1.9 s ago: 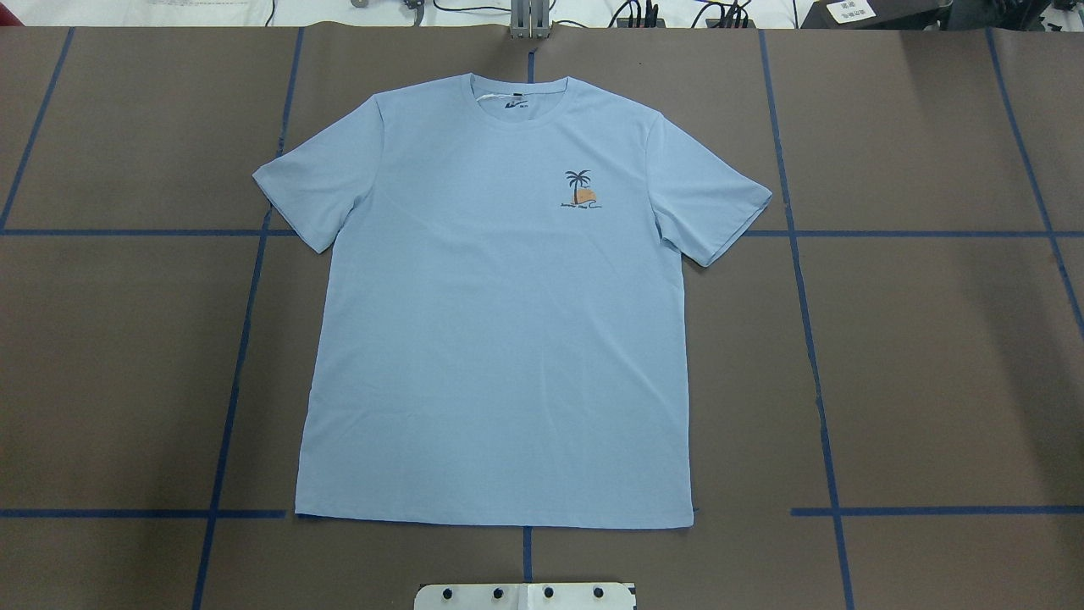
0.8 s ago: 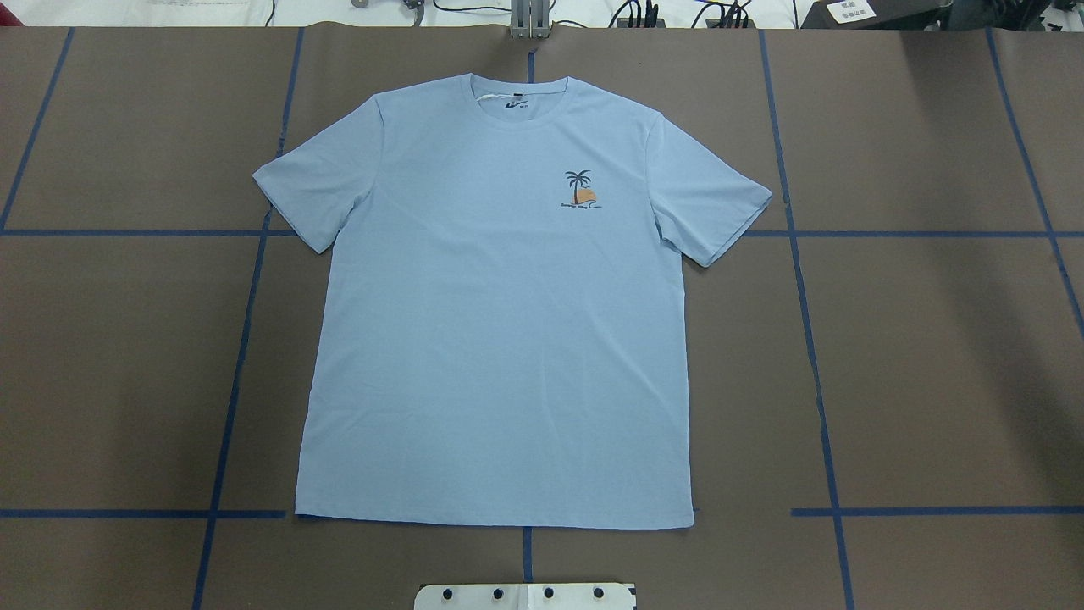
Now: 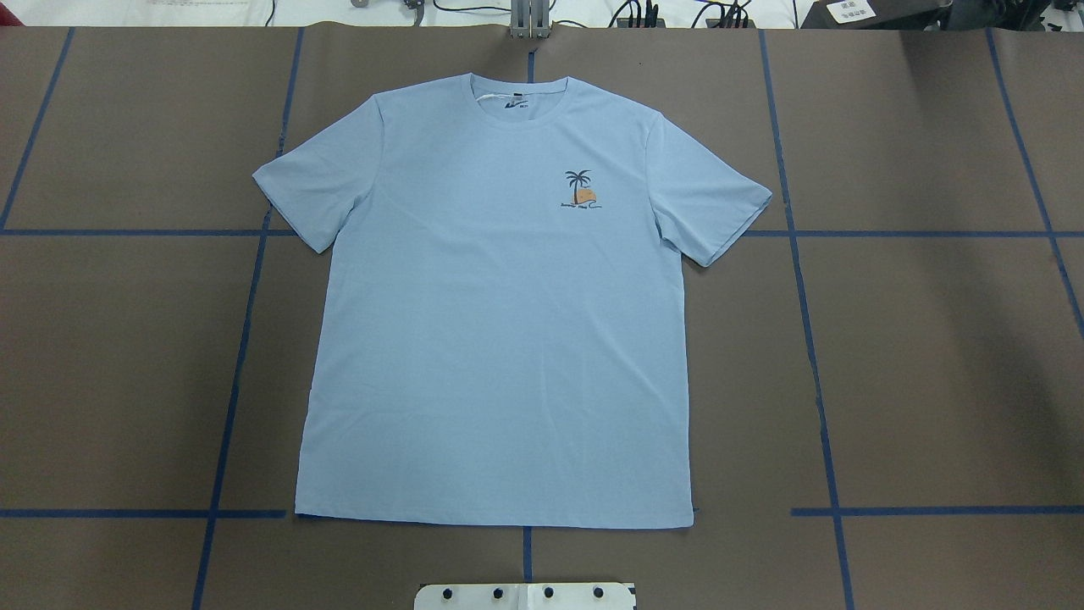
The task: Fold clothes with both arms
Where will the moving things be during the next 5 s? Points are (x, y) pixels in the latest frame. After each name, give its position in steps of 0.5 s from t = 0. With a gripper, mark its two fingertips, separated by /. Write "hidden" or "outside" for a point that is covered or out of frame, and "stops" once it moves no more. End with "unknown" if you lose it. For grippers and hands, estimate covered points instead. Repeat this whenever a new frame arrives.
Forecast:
robot's right gripper: outside (906, 150)/(967, 147) (770, 184)/(823, 187) (739, 204)/(780, 205) (756, 202)/(767, 202) (760, 193)/(760, 193) (715, 161)/(715, 161) (637, 168)/(637, 168) (607, 182)/(607, 182) (597, 177)/(597, 177) (592, 175)/(593, 175)

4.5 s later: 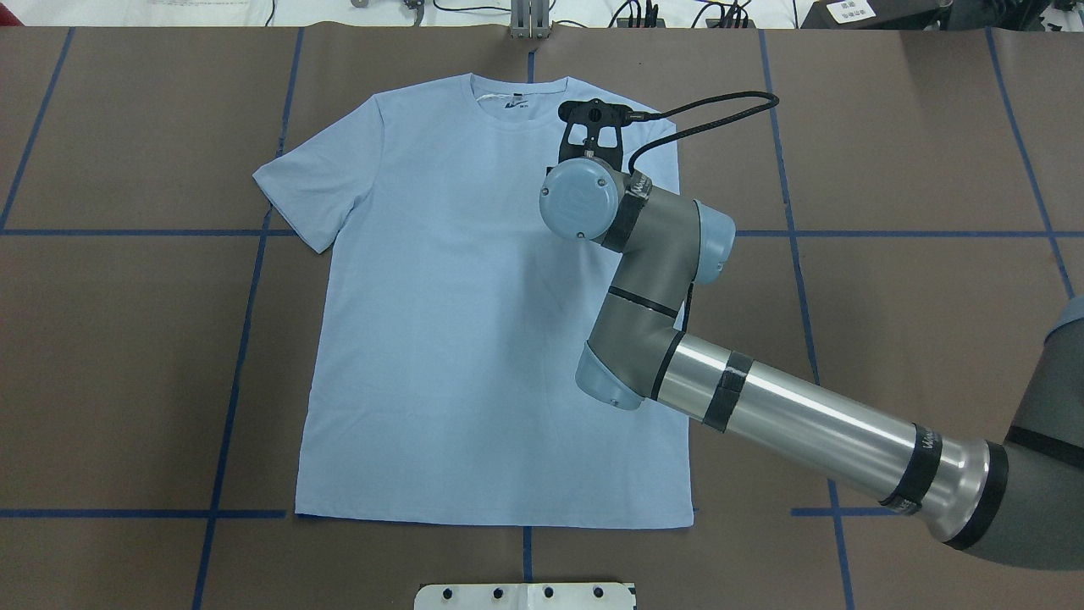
robot's left gripper: outside outside outside outside (90, 79)/(149, 90) (186, 130)/(215, 129) (243, 158)/(269, 156) (244, 165)/(270, 163) (251, 171)/(276, 169) (255, 174)/(277, 172) (269, 172)/(270, 172)
robot's right gripper: (596, 177)/(596, 177) (591, 174)/(593, 174) (561, 129)/(608, 135) (639, 56)/(707, 57) (844, 5)/outside (960, 20)/(1027, 10) (968, 24)/(1036, 14) stops

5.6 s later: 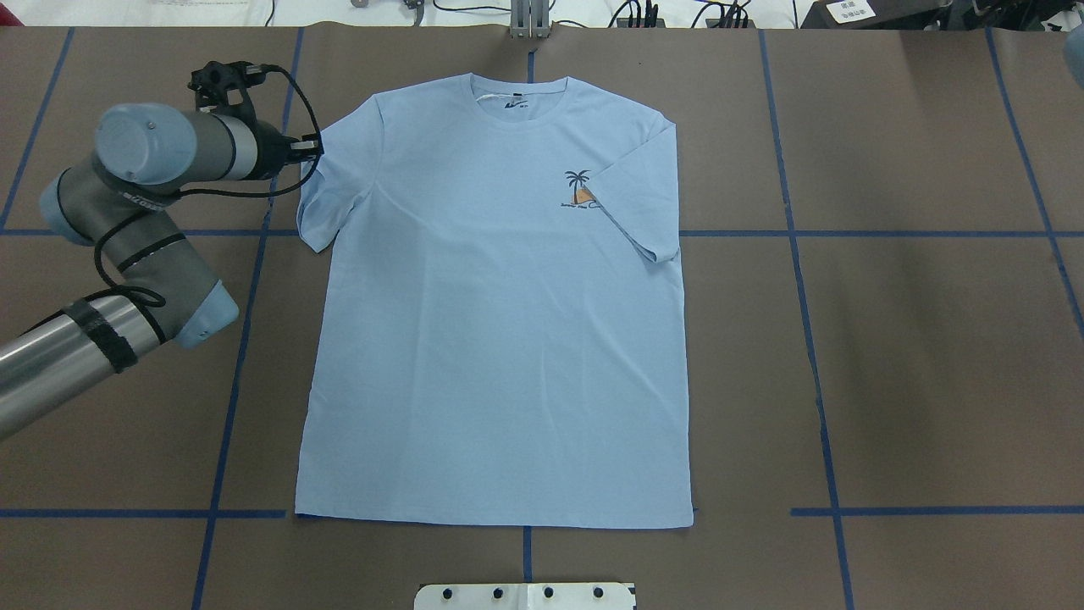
robot's left gripper: (320, 154)/(321, 154) (411, 177)/(412, 176) (420, 189)/(422, 189) (388, 188)/(439, 183) (344, 212)/(405, 212) (371, 267)/(429, 253) (293, 379)/(352, 369) (278, 476)/(326, 465) (286, 504)/(324, 492) (297, 506)/(323, 497) (301, 506)/(322, 499)
robot's right gripper: (968, 25)/(1035, 16) (968, 26)/(1036, 17) (969, 30)/(1036, 21) (950, 56)/(1016, 49) (824, 166)/(889, 171) (729, 318)/(794, 335) (705, 446)/(765, 466) (700, 470)/(753, 492) stops

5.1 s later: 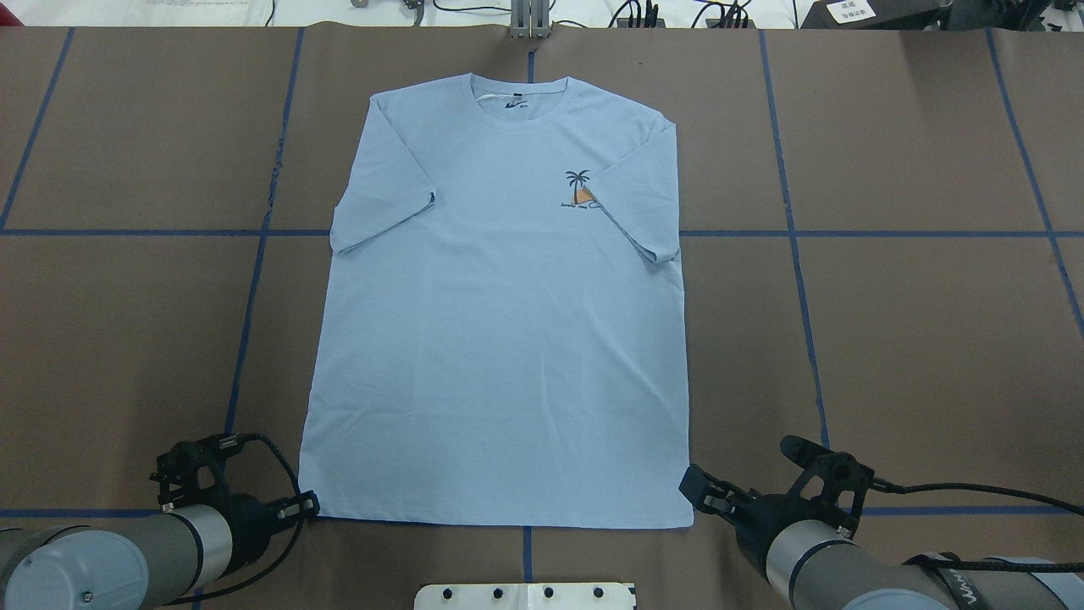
light blue t-shirt: (505, 308) (505, 308) (505, 308) (505, 308) (505, 308) (505, 308) (505, 308) (505, 308) (505, 308) (503, 346) (499, 374)
robot's left gripper: (301, 506)/(322, 499) (313, 501)/(314, 501) (318, 501)/(318, 501) (320, 500)/(321, 500) (320, 500)/(321, 500) (320, 500)/(321, 500) (320, 500)/(321, 500) (320, 500)/(321, 500) (322, 499)/(323, 499) (310, 519)/(311, 519) (269, 526)/(270, 526)
robot's right gripper: (692, 472)/(746, 495) (685, 472)/(729, 495) (677, 482)/(716, 505) (669, 490)/(704, 511) (669, 502)/(700, 521) (670, 511)/(699, 528) (674, 513)/(696, 526) (676, 515)/(695, 526) (683, 512)/(684, 512) (703, 517)/(705, 518) (743, 513)/(745, 514)

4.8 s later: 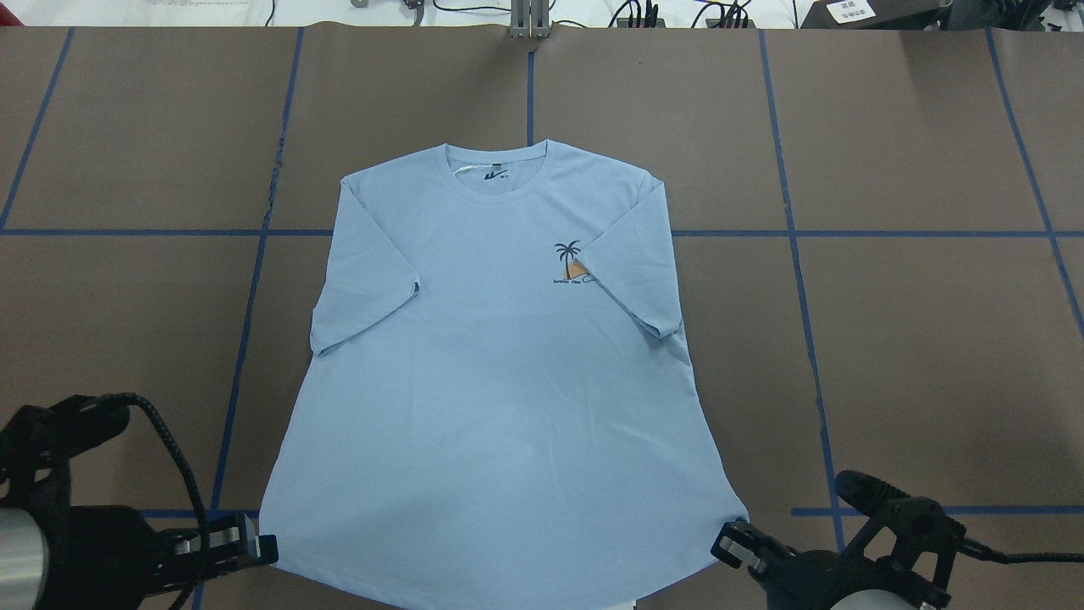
light blue t-shirt: (501, 390) (497, 351) (492, 312) (488, 273) stops
robot's left gripper: (276, 545)/(277, 545) (271, 431)/(272, 431) (258, 253)/(258, 253) (274, 181)/(275, 181) (302, 162)/(303, 162) (328, 167)/(328, 167) (335, 179)/(336, 179) (329, 176)/(353, 176) (286, 239)/(345, 243) (293, 326)/(346, 324) (305, 343)/(341, 340)
robot's right gripper: (735, 528)/(737, 528) (729, 453)/(730, 453) (710, 309)/(711, 310) (685, 202)/(686, 203) (657, 170)/(658, 171) (650, 176)/(651, 176) (654, 180)/(655, 181) (638, 182)/(657, 189) (619, 170)/(674, 188) stops

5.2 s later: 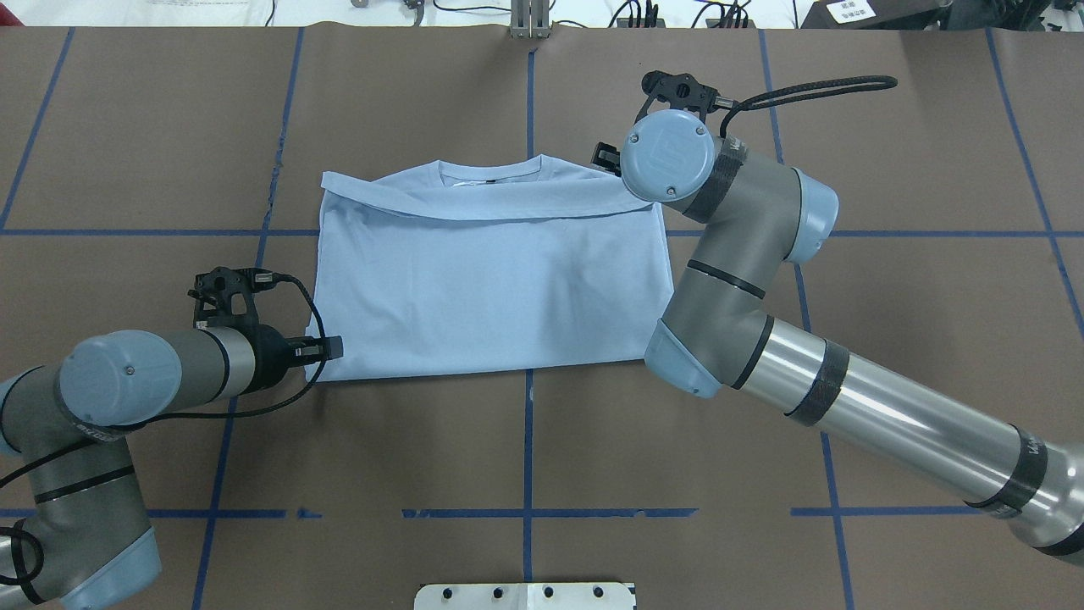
light blue t-shirt: (493, 274) (493, 274) (493, 274) (477, 269) (449, 251) (418, 226) (395, 208) stops
robot's left gripper: (306, 348)/(341, 345) (312, 358)/(341, 356) (328, 363)/(329, 363) (294, 345)/(295, 345) (235, 224)/(236, 224) (257, 113)/(257, 113) (241, 91)/(268, 98) (223, 91)/(278, 106) stops
robot's right gripper: (617, 168)/(676, 186) (619, 169)/(678, 187) (621, 169)/(679, 188) (621, 170)/(680, 188) (621, 170)/(680, 188) (619, 169)/(678, 188) (604, 170)/(661, 191) (526, 163)/(581, 186) (491, 183)/(536, 199) (497, 197)/(536, 206) (505, 202)/(537, 208)

